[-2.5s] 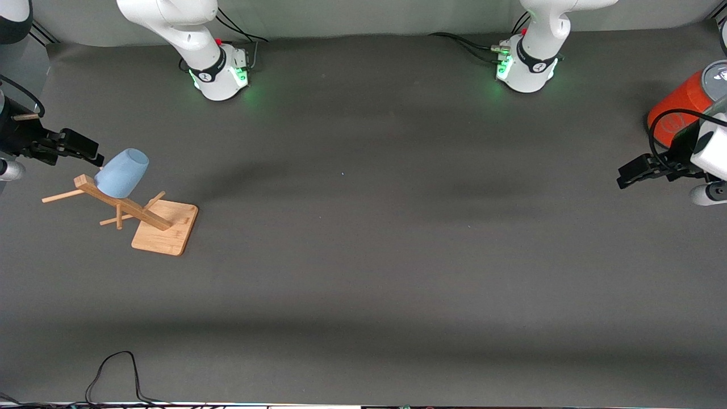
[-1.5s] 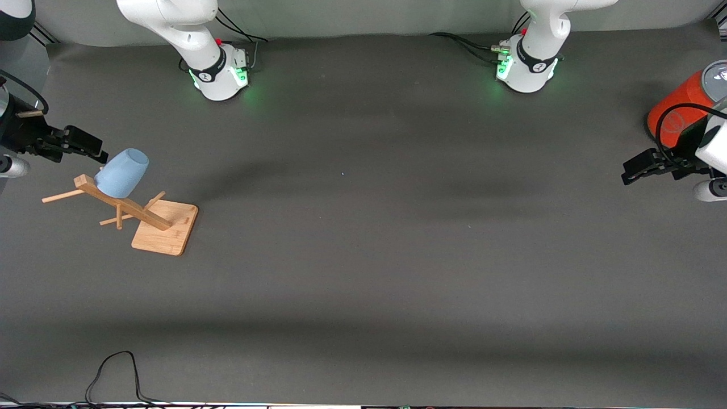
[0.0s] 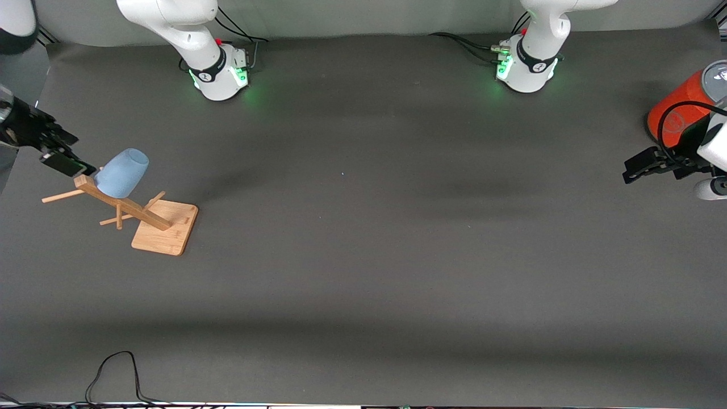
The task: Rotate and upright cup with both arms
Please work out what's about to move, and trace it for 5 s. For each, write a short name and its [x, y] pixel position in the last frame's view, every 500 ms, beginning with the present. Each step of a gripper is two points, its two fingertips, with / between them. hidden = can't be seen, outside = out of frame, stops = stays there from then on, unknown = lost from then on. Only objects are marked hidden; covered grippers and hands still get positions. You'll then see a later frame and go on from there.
light blue cup: [123, 173] [123, 173] [124, 172] [126, 170] [128, 168] [162, 151] [210, 128] [287, 138] [349, 158] [371, 173] [378, 182]
robot's right gripper: [75, 143]/[91, 171] [104, 156]/[118, 183] [113, 163]/[126, 189] [117, 167]/[128, 189] [117, 165]/[129, 186] [140, 139]/[152, 162] [198, 116]/[208, 141] [284, 125]/[290, 153] [347, 146]/[349, 173] [367, 166]/[367, 190] [374, 174]/[374, 197]

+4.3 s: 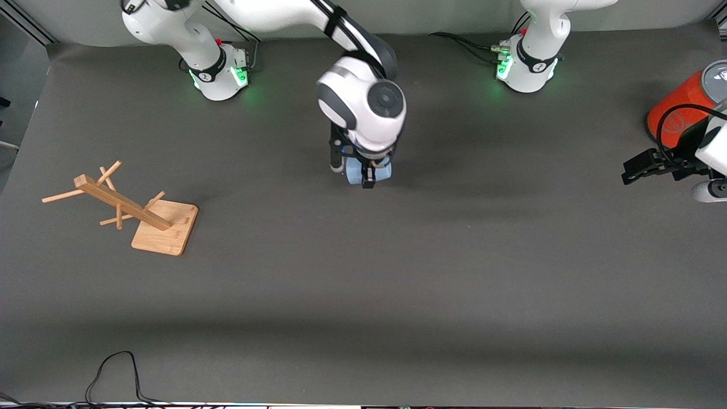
light blue cup: [368, 169] [375, 179] [382, 186] [385, 189] [386, 196] [386, 206] stops
robot's left gripper: [626, 180]/[673, 177] [626, 181]/[673, 177] [626, 181]/[673, 177] [625, 182]/[671, 178] [613, 194]/[658, 191] [598, 191]/[643, 190] [540, 184]/[586, 183] [467, 174]/[513, 168] [380, 191]/[419, 187] [352, 199]/[385, 201] [357, 205]/[384, 211]
robot's right gripper: [364, 157]/[364, 182] [372, 172]/[372, 195] [378, 176]/[378, 198] [381, 174]/[381, 201] [384, 169]/[384, 197] [350, 138]/[353, 172] [266, 130]/[281, 168] [154, 136]/[181, 167] [76, 150]/[112, 165] [53, 167]/[93, 171] [45, 175]/[89, 173]

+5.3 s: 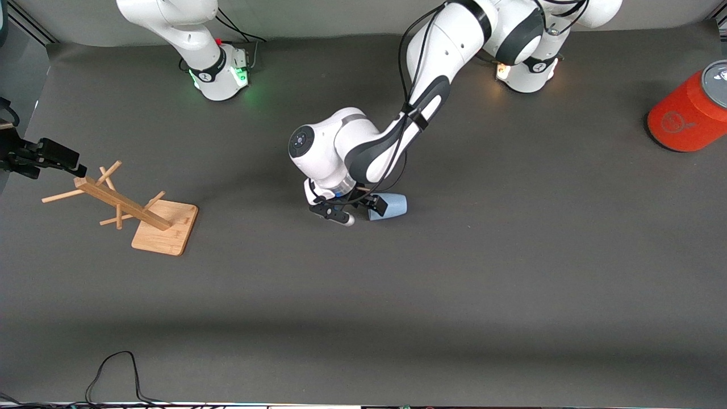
light blue cup: [387, 207] [388, 207] [389, 207] [392, 208] [395, 208] [399, 206] [402, 204] [399, 210] [399, 216] stops
robot's left gripper: [357, 205]/[381, 213] [366, 210]/[384, 218] [377, 216]/[380, 218] [383, 219]/[385, 221] [407, 227]/[410, 228] [415, 216]/[418, 217] [415, 208]/[419, 209] [408, 216]/[411, 217] [406, 226]/[409, 227] [408, 229]/[411, 230] [400, 225]/[424, 231]
robot's right gripper: [40, 174]/[83, 174] [45, 175]/[88, 173] [47, 175]/[91, 173] [49, 175]/[94, 173] [51, 176]/[96, 173] [53, 176]/[98, 173] [54, 177]/[98, 174] stops

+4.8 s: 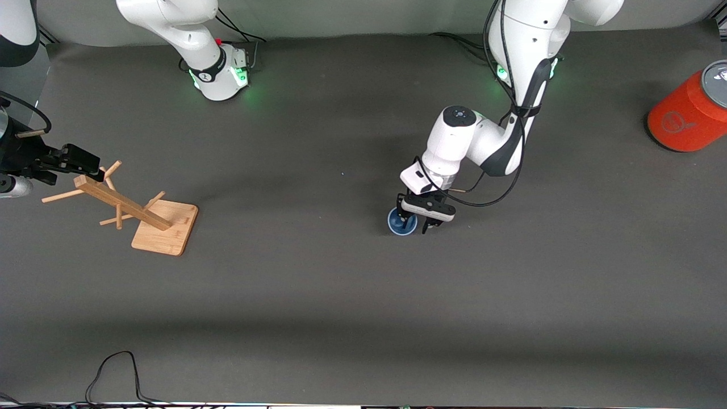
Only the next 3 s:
robot's left gripper: [403, 227]/[420, 231] [398, 222]/[429, 230] [399, 218]/[432, 222] [406, 211]/[443, 213] [478, 207]/[521, 205] [585, 188]/[632, 183] [651, 170]/[699, 161]

